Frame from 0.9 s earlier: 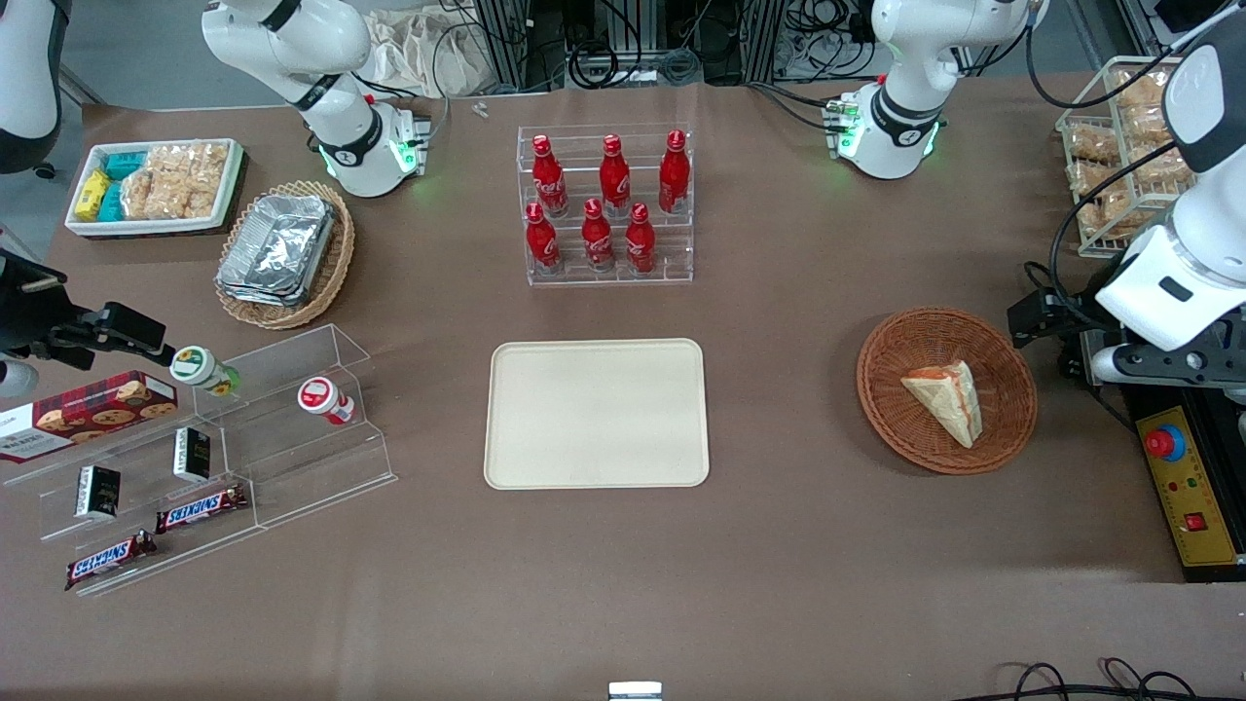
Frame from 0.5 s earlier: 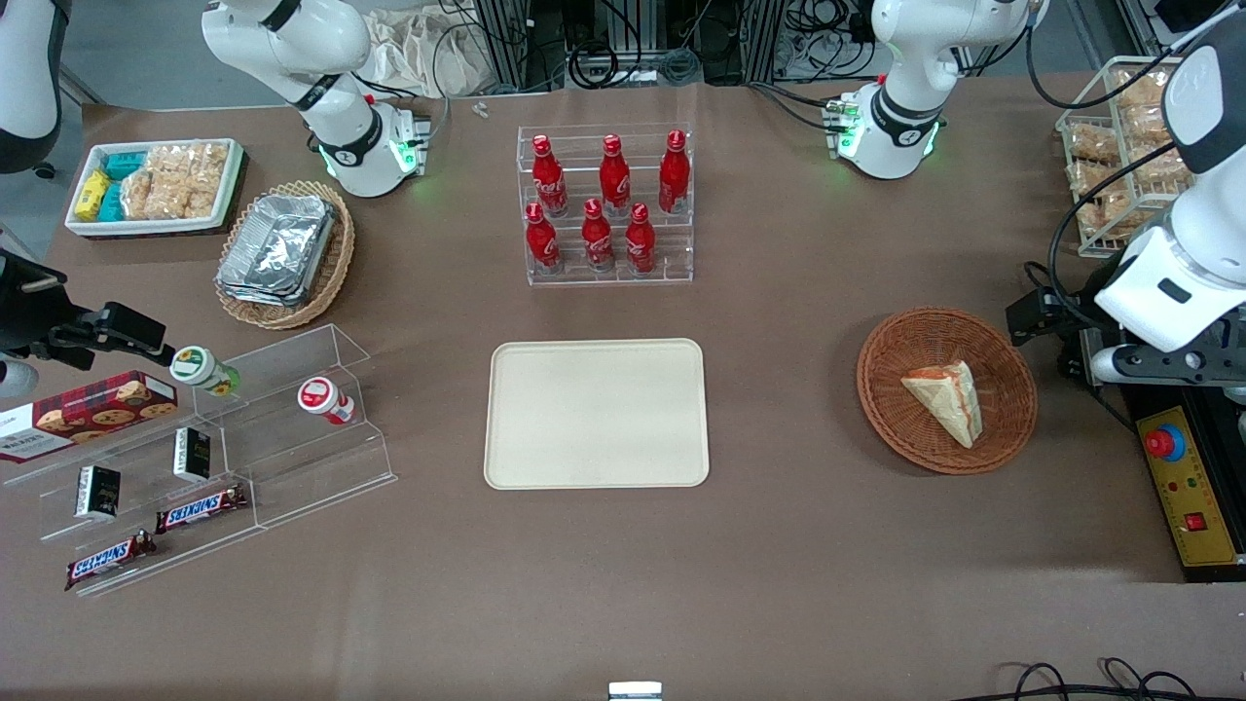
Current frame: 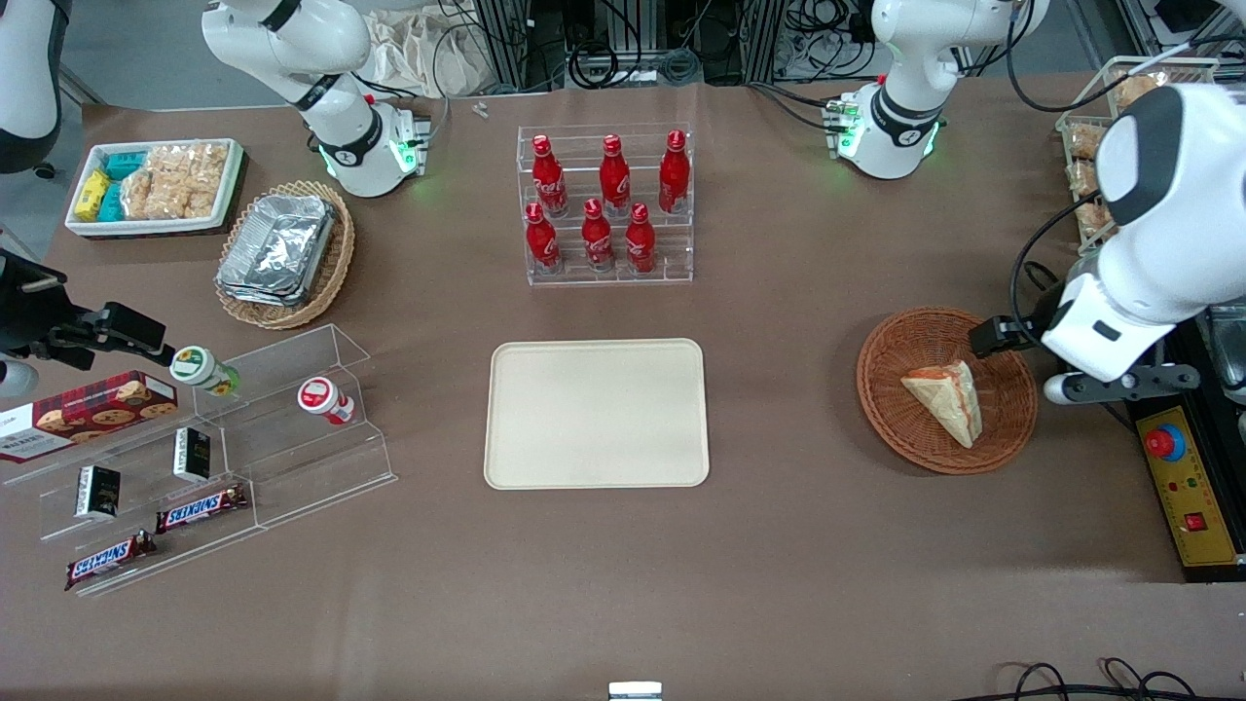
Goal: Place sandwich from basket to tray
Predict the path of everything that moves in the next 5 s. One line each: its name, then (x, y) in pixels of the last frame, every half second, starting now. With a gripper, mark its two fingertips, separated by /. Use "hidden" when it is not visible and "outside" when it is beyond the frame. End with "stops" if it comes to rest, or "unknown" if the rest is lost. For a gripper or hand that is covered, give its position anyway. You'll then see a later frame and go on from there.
triangular sandwich: (948, 399) (948, 399) (948, 399) (948, 399) (948, 399) (947, 403) (946, 412) (986, 391) (894, 378) (760, 405) (694, 421)
gripper: (979, 354)/(1050, 346) (947, 363)/(1006, 349) (941, 375)/(993, 355) (928, 387)/(976, 366) (921, 396)/(967, 374) (921, 406)/(952, 382) (935, 404)/(945, 396) (989, 381)/(998, 374) (884, 354)/(896, 350) (736, 376)/(747, 375) (683, 395)/(693, 396)

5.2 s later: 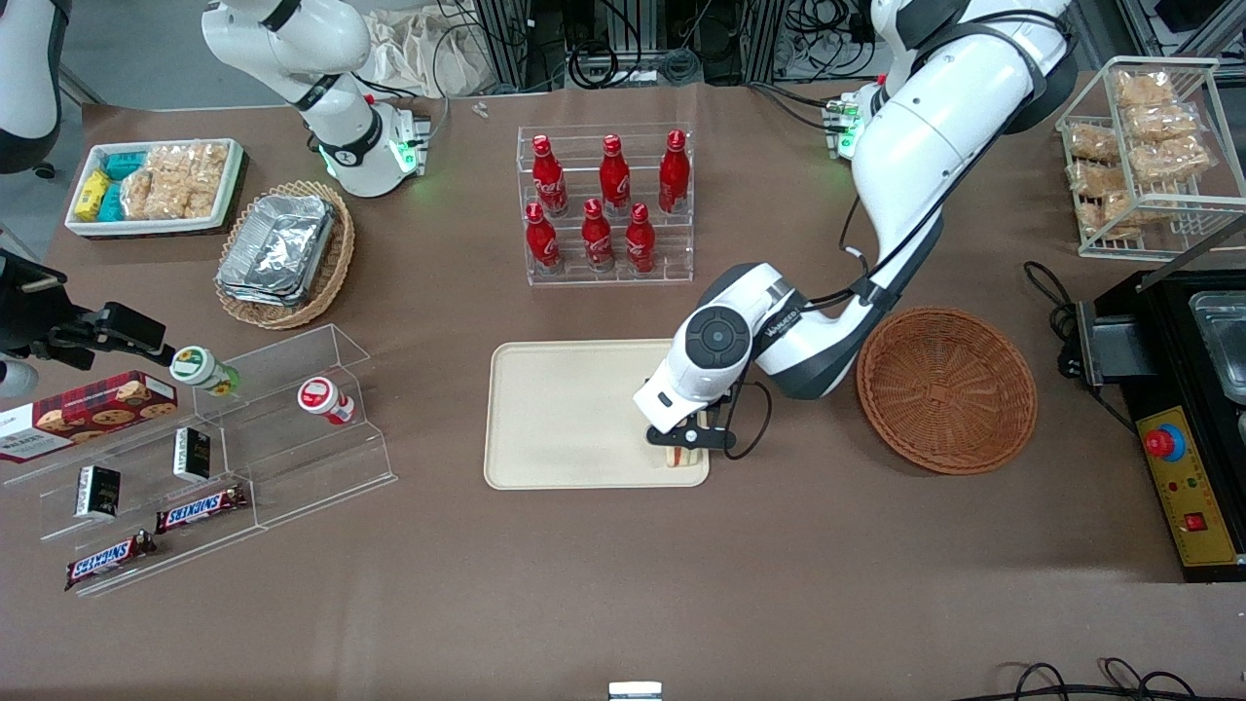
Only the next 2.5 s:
gripper: (676, 404)/(686, 404) (664, 403)/(694, 404) (653, 408)/(707, 409) (735, 417)/(797, 405) (839, 397)/(908, 385) (952, 354)/(1026, 352)

